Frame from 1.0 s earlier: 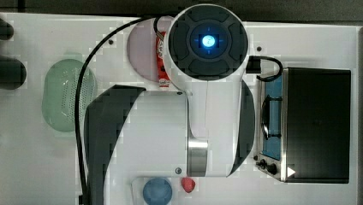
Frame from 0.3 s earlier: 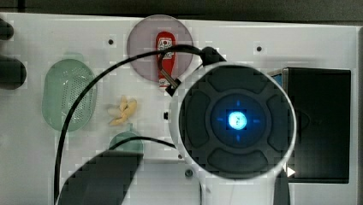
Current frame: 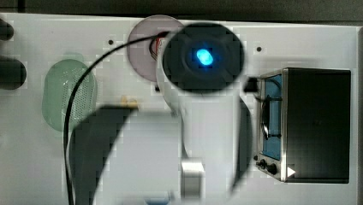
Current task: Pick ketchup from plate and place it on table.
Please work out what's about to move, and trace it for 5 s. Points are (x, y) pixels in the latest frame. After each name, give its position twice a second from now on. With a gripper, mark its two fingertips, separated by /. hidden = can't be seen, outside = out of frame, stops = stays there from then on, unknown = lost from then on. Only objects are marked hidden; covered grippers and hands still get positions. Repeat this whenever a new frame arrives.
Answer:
red ketchup bottle: (166, 59) hidden hidden hidden (161, 58) (159, 55) (162, 53) (177, 61) (193, 69) (208, 76) hidden
gripper: (203, 113)/(174, 86) (182, 96)/(155, 83) (185, 82)/(160, 76) (182, 67)/(158, 65) (175, 66)/(153, 66) (170, 61)/(153, 60) (174, 59)/(158, 58) (185, 52)/(165, 48) (208, 57)/(185, 50) (220, 102)/(199, 93) (215, 122)/(198, 113)

